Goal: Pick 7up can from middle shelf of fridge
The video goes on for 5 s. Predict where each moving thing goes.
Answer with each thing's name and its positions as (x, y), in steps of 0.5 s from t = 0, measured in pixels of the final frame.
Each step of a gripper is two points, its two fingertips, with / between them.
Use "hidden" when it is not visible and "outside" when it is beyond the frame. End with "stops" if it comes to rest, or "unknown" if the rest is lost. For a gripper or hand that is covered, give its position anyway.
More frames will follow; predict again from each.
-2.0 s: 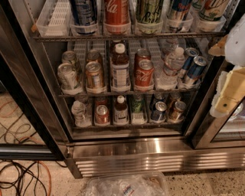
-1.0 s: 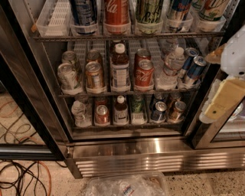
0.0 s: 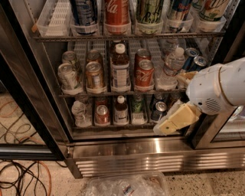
robot gripper: (155, 131)/(176, 77) (154, 130)/(177, 76) (136, 134)/(165, 83) (116, 137)/(152, 90) (107, 132)/(147, 91) (105, 132)/(146, 92) (102, 130)/(144, 92) (100, 132)/(142, 97) (90, 129)/(132, 96) (86, 131)/(128, 97) (75, 137)/(117, 100)

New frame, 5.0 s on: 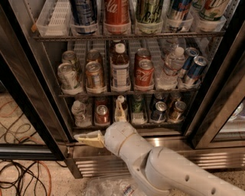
robot gripper: (75, 137)/(117, 100) (61, 136)/(108, 100) (48, 133)/(101, 97) (51, 130)/(101, 95) (54, 126)/(102, 94) (56, 124)/(102, 92) (54, 122)/(100, 90) (57, 120)/(103, 87) (60, 114)/(98, 87) (64, 109)/(92, 88) (65, 107)/(90, 88)

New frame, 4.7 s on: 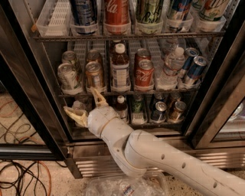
robot gripper: (64, 108)/(91, 88) (66, 106)/(90, 89) (65, 103)/(89, 86) (64, 100)/(88, 82) (61, 95)/(85, 78) (58, 92)/(83, 75) (55, 89)/(81, 73) (53, 87)/(79, 72) (53, 84)/(78, 70) (56, 81)/(79, 70) (58, 80)/(78, 70)

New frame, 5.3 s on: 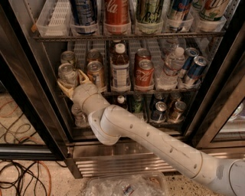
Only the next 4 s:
white and green 7up can: (69, 76) (67, 73) (64, 69) (63, 66) (62, 67) (70, 74) (78, 82) (81, 97) (83, 113)
white and green 7up can: (70, 64) (70, 64) (70, 64) (70, 65) (70, 65) (70, 66) (70, 68) (70, 69) (70, 71)
robot gripper: (58, 80)/(78, 70) (55, 77)/(77, 66) (52, 73)/(75, 63) (50, 71)/(73, 60) (49, 73)/(73, 60) (57, 82)/(80, 68) (64, 91)/(87, 77) (67, 108)/(90, 90) (69, 126)/(93, 103)

